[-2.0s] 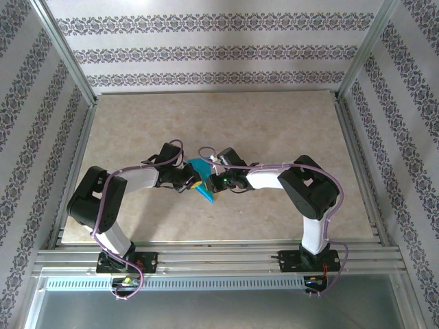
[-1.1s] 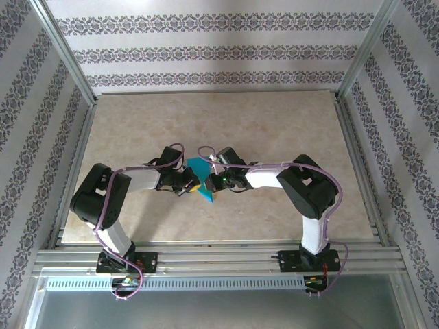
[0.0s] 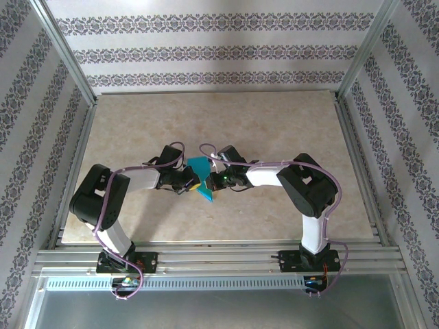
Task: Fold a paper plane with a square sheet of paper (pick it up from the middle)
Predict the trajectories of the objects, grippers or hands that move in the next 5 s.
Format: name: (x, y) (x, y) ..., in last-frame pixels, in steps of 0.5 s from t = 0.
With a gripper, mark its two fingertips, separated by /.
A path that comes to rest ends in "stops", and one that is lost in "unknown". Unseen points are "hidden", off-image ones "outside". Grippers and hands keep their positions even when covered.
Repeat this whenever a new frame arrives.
robot's right gripper: (207, 185)/(208, 185) (208, 185)/(208, 185) (208, 185)/(208, 185) (208, 184)/(208, 184) (215, 173)/(221, 174) (205, 191)/(207, 191) (202, 193)/(204, 193) (205, 195)/(207, 195) (207, 195)/(208, 195) (206, 196)/(208, 196) (209, 200)/(210, 199)

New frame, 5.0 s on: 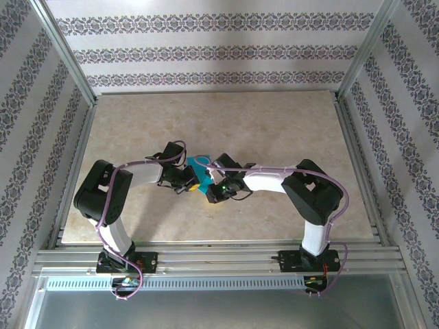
robot's left gripper: (197, 187)/(198, 186) (197, 187)/(198, 186) (197, 187)/(198, 186) (197, 187)/(198, 186) (199, 181)/(201, 180) (202, 189)/(203, 189) (202, 188)/(203, 188) (203, 188)/(204, 187) (202, 187)/(204, 187) (197, 180)/(200, 179) (186, 168)/(188, 168)
robot's right gripper: (209, 200)/(210, 200) (214, 200)/(215, 199) (207, 193)/(208, 193) (209, 195)/(210, 195) (209, 195)/(210, 194) (210, 195)/(210, 194) (210, 193)/(210, 193) (208, 190)/(209, 190) (209, 194)/(210, 194) stops

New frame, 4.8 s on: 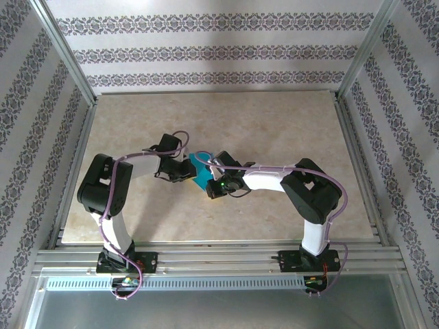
robot's left gripper: (193, 177)/(195, 176) (191, 169)/(193, 169) (200, 183)/(201, 182) (196, 179)/(197, 179) (198, 179)/(199, 179) (198, 179)/(199, 179) (198, 177)/(202, 175) (186, 179)/(194, 173) (194, 183)/(200, 177) (197, 179)/(200, 177) (199, 176)/(200, 175)
robot's right gripper: (210, 194)/(210, 194) (210, 194)/(210, 194) (210, 194)/(210, 194) (212, 193)/(213, 192) (211, 189)/(211, 189) (206, 189)/(207, 189) (219, 186)/(221, 186) (215, 174)/(222, 174) (214, 175)/(219, 175) (214, 174)/(220, 174) (218, 170)/(224, 170)

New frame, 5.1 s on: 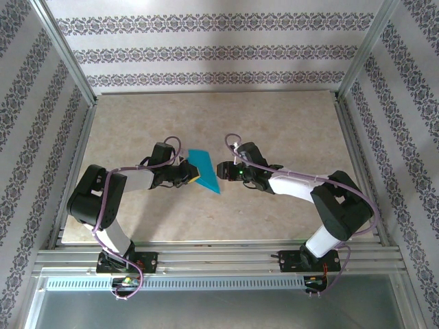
blue folded paper: (203, 171) (197, 169) (192, 171) (192, 172) (191, 174) stops
robot's left gripper: (199, 176)/(200, 175) (195, 174)/(196, 173) (193, 175)/(194, 175) (193, 176)/(194, 175) (192, 178)/(194, 175) (171, 168)/(178, 160) (178, 184)/(183, 178) (185, 182)/(189, 178) (186, 180)/(190, 176) stops
robot's right gripper: (217, 170)/(225, 170) (205, 179)/(213, 173) (201, 184)/(207, 176) (202, 183)/(206, 178) (203, 182)/(204, 180) (201, 185)/(202, 183) stops

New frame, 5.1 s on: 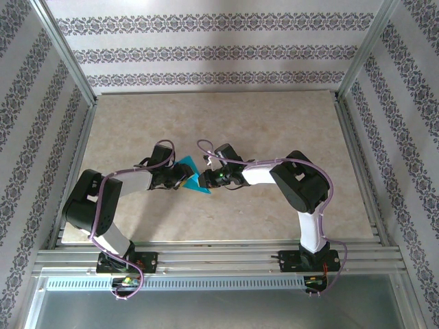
robot's left gripper: (186, 181)/(192, 175) (185, 181)/(192, 175) (185, 181)/(191, 176) (185, 181)/(191, 176) (185, 181)/(191, 176) (185, 181)/(191, 176) (185, 181)/(191, 176) (185, 181)/(191, 176) (185, 181)/(191, 176) (186, 175)/(192, 170) (193, 175)/(195, 173)

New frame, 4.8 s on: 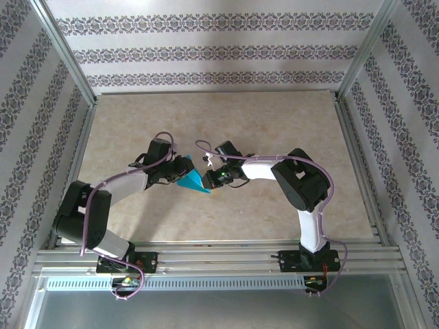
robot's right gripper: (203, 186)/(203, 186) (202, 186)/(203, 186) (202, 186)/(203, 186) (202, 186)/(203, 186) (202, 186)/(203, 186) (203, 186)/(203, 186) (203, 186)/(203, 186) (203, 186)/(204, 186) (203, 186)/(204, 186) (200, 186)/(205, 185) (206, 182)/(212, 182)

